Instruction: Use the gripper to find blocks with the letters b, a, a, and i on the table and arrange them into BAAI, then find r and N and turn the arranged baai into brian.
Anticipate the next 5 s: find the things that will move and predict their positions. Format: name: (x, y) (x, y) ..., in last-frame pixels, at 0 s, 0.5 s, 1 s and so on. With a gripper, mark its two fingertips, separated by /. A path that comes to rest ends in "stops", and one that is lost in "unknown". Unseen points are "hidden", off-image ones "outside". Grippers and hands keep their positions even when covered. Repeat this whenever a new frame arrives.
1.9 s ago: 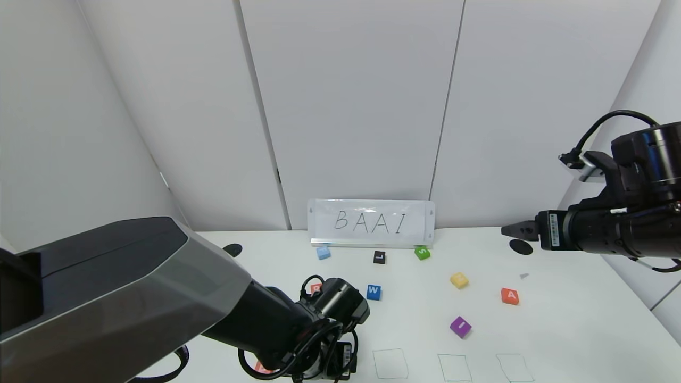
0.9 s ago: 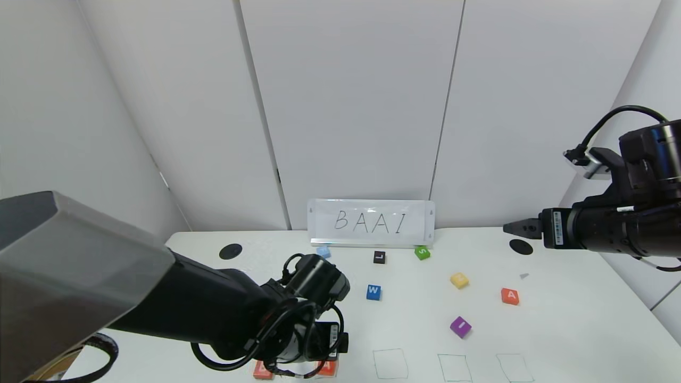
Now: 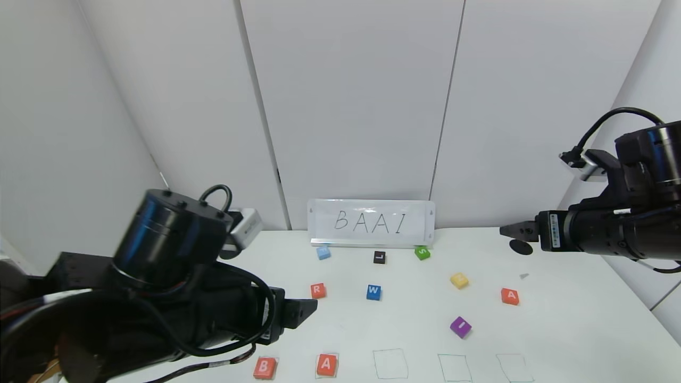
robot's left gripper: (252, 297)/(313, 305) (246, 261)/(302, 282) (235, 239)/(285, 254) (236, 242)/(285, 255) (237, 241)/(285, 253) (239, 244)/(288, 256) (241, 247)/(290, 258) (243, 248)/(291, 259) stops
robot's right gripper: (506, 234)/(559, 236) (506, 234)/(559, 236) (501, 237)/(554, 239) (488, 244)/(544, 247) (492, 254)/(546, 263) (507, 280)/(560, 292) (506, 285)/(555, 297) (500, 291)/(548, 302) (497, 296)/(544, 306) stops

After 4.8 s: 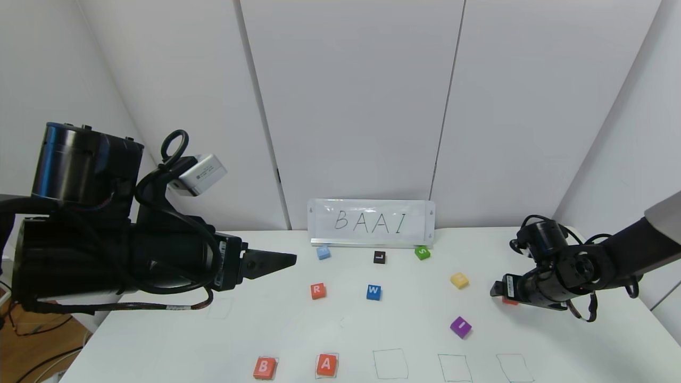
robot's right gripper: (496, 299)/(543, 309) (496, 298)/(543, 308) (504, 302)/(530, 307) (509, 303)/(523, 306) (508, 296)/(522, 298) (495, 286)/(510, 288) (458, 297)/(473, 297) (416, 321)/(431, 320) (397, 344)/(412, 343) (387, 361)/(402, 360) (385, 372)/(400, 370)

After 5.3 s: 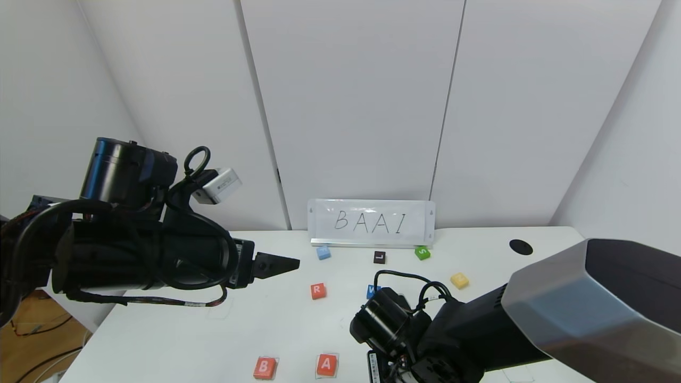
robot's right gripper: (385, 374)/(400, 372) (385, 374)/(400, 372) (385, 375)/(400, 373) (384, 376)/(402, 373) (374, 377)/(410, 372) (371, 368)/(416, 363) (387, 339)/(437, 342) (416, 308)/(469, 330) (439, 312)/(492, 341) (440, 321)/(490, 352) (448, 318)/(496, 351)

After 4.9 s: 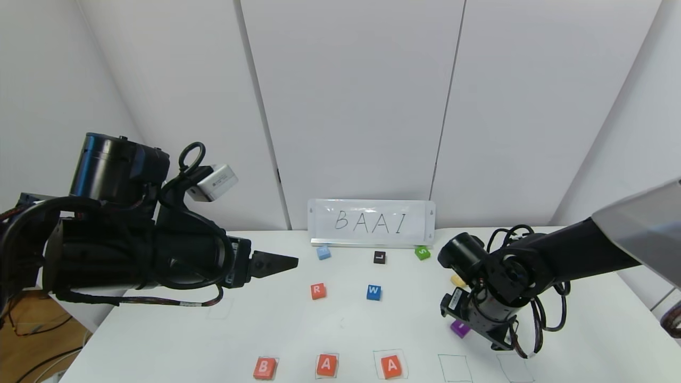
purple letter I block: (461, 327) (461, 327) (461, 327) (461, 327) (461, 327) (462, 328) (465, 329) (464, 335) (462, 342) (460, 348) hidden
robot's right gripper: (448, 320)/(497, 352) (448, 318)/(495, 350) (447, 318)/(493, 350) (448, 321)/(495, 352) (447, 320)/(494, 351) (456, 327)/(482, 344) (463, 331)/(476, 340) (462, 330)/(476, 339) (463, 335)/(479, 343) (454, 352)/(470, 356) (456, 368)/(472, 369)

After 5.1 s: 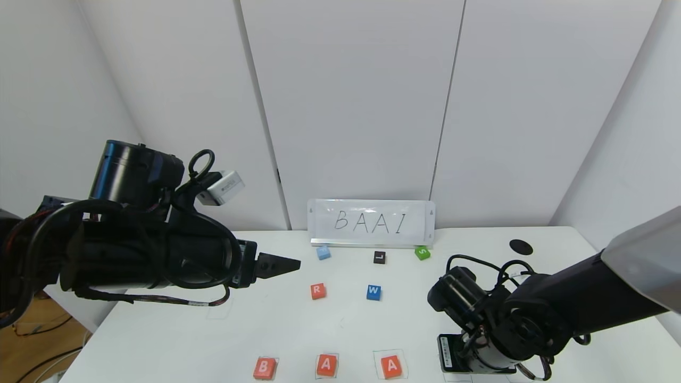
robot's left gripper: (252, 258)/(298, 266) (252, 257)/(297, 265) (252, 258)/(298, 266) (252, 259)/(298, 267) (253, 259)/(298, 267) (253, 259)/(298, 267) (254, 261)/(299, 270) (235, 271)/(283, 280) (176, 301)/(228, 322) (58, 359)/outside outside
robot's right gripper: (456, 369)/(471, 370) (450, 376)/(466, 377) (451, 378)/(466, 378) (451, 376)/(467, 377) (443, 376)/(475, 377) (437, 374)/(482, 376) (439, 370)/(490, 370) (452, 358)/(508, 356) (520, 357)/(586, 352) (678, 351)/outside outside

